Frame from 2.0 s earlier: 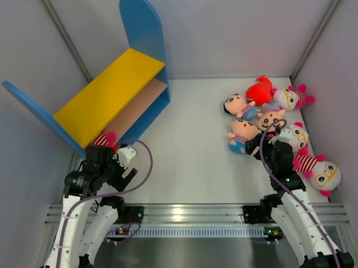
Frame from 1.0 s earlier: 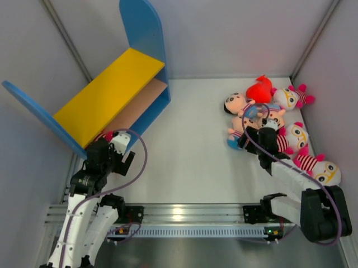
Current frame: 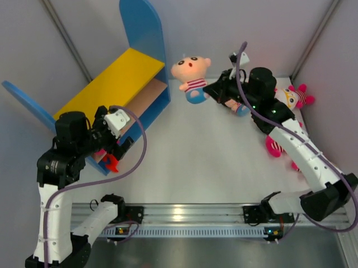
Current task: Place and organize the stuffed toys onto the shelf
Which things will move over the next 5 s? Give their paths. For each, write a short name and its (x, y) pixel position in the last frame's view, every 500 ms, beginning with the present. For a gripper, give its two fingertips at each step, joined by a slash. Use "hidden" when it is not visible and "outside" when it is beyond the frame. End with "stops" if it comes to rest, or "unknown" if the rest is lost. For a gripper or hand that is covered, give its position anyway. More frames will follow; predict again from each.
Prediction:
boy doll with blue shorts: (192, 78) (135, 87) (121, 90) (111, 93) (91, 103) (83, 107) (80, 105) stops
boy doll with blue shorts: (237, 100) (237, 100) (237, 100) (237, 100) (237, 100) (237, 100) (236, 101) (236, 101) (228, 87) (190, 69) (116, 74)
robot's left gripper: (117, 123)/(133, 142) (123, 105)/(136, 128) (125, 107)/(129, 114) (114, 105)/(114, 105) (96, 118)/(96, 118) (91, 121)/(91, 121) (74, 115)/(96, 128) (75, 114)/(98, 128) (72, 114)/(96, 128) (64, 114)/(91, 125) (50, 110)/(83, 118)
robot's right gripper: (204, 88)/(204, 88) (148, 95)/(148, 95) (135, 98)/(135, 98) (128, 100)/(137, 95) (157, 105)/(167, 102) (203, 103)/(215, 103) (233, 103)/(248, 109) (237, 105)/(246, 113) (244, 106)/(245, 107) (196, 65)/(197, 65) (125, 89)/(126, 89)

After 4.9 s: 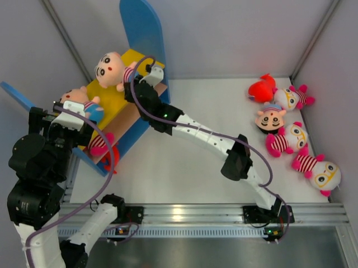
boy doll with blue shorts: (116, 73) (112, 77) (105, 80) (106, 78) (106, 78) (106, 79) (106, 79) (106, 80) (106, 80) (105, 82) (103, 84)
boy doll with blue shorts: (271, 118) (271, 118) (271, 118) (271, 118) (271, 118) (270, 118) (267, 117) (238, 123) (219, 141) (218, 153) (214, 143)
robot's left gripper: (49, 110)/(82, 118) (51, 109)/(84, 118) (53, 108)/(86, 117) (67, 100)/(95, 112) (111, 76)/(131, 90) (116, 74)/(132, 85) (115, 82)/(124, 89) (112, 79)/(125, 90) (113, 77)/(124, 86) (115, 87)/(115, 87) (105, 83)/(121, 99)
robot's right gripper: (127, 84)/(127, 84) (119, 90)/(123, 91) (108, 91)/(122, 94) (179, 78)/(192, 80) (262, 92)/(276, 101) (266, 114)/(281, 120) (269, 117)/(270, 117) (250, 116)/(251, 116) (219, 141)/(219, 140) (220, 148)/(219, 147) (218, 139)/(217, 139)

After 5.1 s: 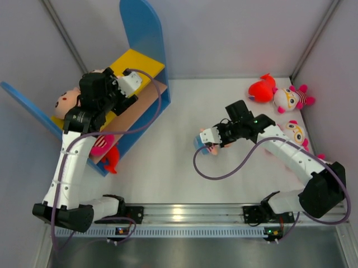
boy doll with blue shorts: (213, 141) (190, 127) (171, 137) (169, 133) (160, 101) (146, 50) (134, 58) (129, 61) stops
robot's left gripper: (107, 83)/(123, 99) (144, 111)/(151, 134) (161, 134)/(161, 157) (160, 142)/(160, 142) (164, 111)/(164, 111) (148, 60)/(148, 60) (139, 65)/(139, 65) (128, 63)/(146, 68) (129, 95)/(145, 109) (118, 133)/(131, 149) (118, 134)/(131, 150)
robot's right gripper: (216, 137)/(216, 136) (199, 123)/(198, 122) (178, 134)/(178, 133) (175, 134)/(173, 130) (191, 123)/(195, 100) (211, 119)/(224, 98) (213, 127)/(227, 106) (215, 123)/(232, 105) (248, 103)/(269, 107) (270, 88)/(287, 98) (278, 91)/(294, 98)

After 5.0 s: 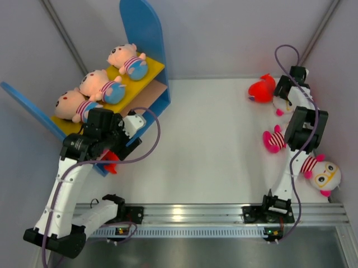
pink and white panda plush: (290, 100) (295, 104) (227, 88) (192, 100) (180, 107) (177, 120) (178, 138) (177, 150) (178, 143) (182, 125) (169, 118)
robot's left gripper: (118, 134)/(131, 150) (121, 131)/(134, 148) (148, 117)/(159, 137) (167, 113)/(176, 133) (171, 116)/(171, 117) (166, 129)/(167, 130) (167, 148)/(167, 149) (165, 151)/(165, 152) (157, 133)/(158, 150) (142, 122)/(148, 145) (157, 131)/(158, 154)
robot's right gripper: (277, 96)/(291, 101) (291, 101)/(292, 101) (224, 88)/(224, 88) (186, 107)/(187, 108) (180, 109)/(181, 110) (211, 112)/(228, 105) (201, 136)/(203, 113) (179, 156)/(175, 139) (171, 141)/(171, 139) (184, 122)/(185, 122) (170, 115)/(170, 116)

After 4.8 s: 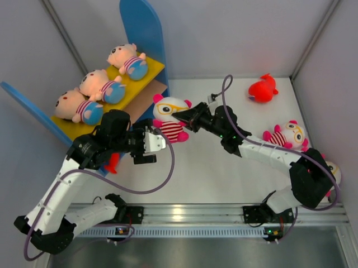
pink and white panda plush: (171, 118) (166, 119) (163, 119) (149, 119) (133, 116) (128, 113) (122, 115) (119, 117) stops
robot's left gripper: (153, 132)/(155, 154) (158, 134)/(159, 147) (159, 139)/(159, 140) (154, 130)/(154, 130) (143, 119)/(143, 119) (136, 119)/(136, 119) (125, 122)/(125, 122) (122, 126)/(122, 126) (120, 127)/(120, 127) (117, 127)/(117, 127) (117, 126)/(122, 132)
robot's right gripper: (173, 115)/(173, 116) (166, 118)/(166, 119) (163, 116)/(164, 117) (174, 112)/(178, 119) (195, 106)/(204, 111) (199, 109)/(208, 113) (203, 108)/(212, 111) (205, 108)/(215, 111) (207, 108)/(217, 111) stops

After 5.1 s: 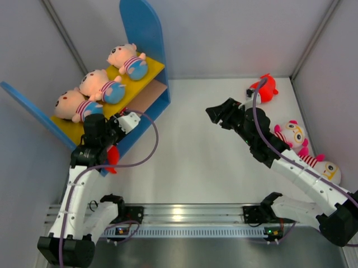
pink and white panda plush: (286, 137) (286, 137) (286, 137) (286, 137) (286, 137) (286, 137) (286, 137) (287, 136) (285, 132) (284, 129) (218, 121)
robot's left gripper: (117, 123)/(122, 129) (119, 120)/(124, 126) (132, 121)/(132, 121) (142, 130)/(142, 130) (127, 130)/(127, 130) (132, 128)/(134, 131) (134, 131)/(141, 139) (135, 130)/(142, 139) (135, 131)/(142, 139) (147, 132)/(153, 141) (169, 137)/(172, 152)
robot's right gripper: (208, 108)/(218, 112) (208, 108)/(218, 112) (208, 109)/(218, 112) (206, 110)/(217, 114) (205, 111)/(216, 115) (237, 109)/(253, 116) (261, 136)/(279, 142) (263, 136)/(281, 140) (287, 127)/(302, 138) (285, 129)/(285, 130) (214, 113)/(215, 113)

